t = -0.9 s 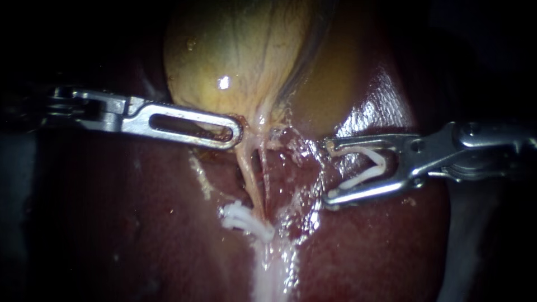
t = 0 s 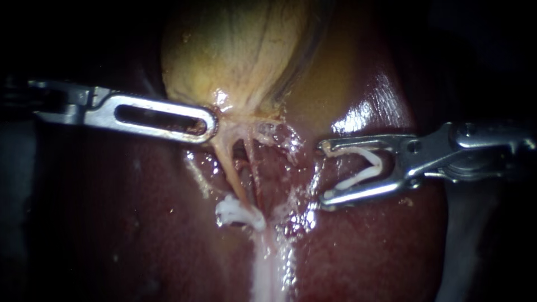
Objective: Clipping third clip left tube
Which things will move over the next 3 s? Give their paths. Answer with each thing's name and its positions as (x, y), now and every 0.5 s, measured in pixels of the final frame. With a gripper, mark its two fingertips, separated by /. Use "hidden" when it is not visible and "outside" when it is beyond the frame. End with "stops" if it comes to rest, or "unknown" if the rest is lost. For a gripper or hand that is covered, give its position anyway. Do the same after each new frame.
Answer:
white surgical clip: (355, 169) (320, 169) (274, 175) (247, 180) (233, 179) (220, 179) (218, 170)
right gripper: (321, 146)/(321, 203) (288, 144)/(284, 200) (246, 153)/(238, 206) (232, 157)/(211, 209) (211, 158)/(196, 204) (190, 159)/(182, 200) (188, 159)/(185, 178)

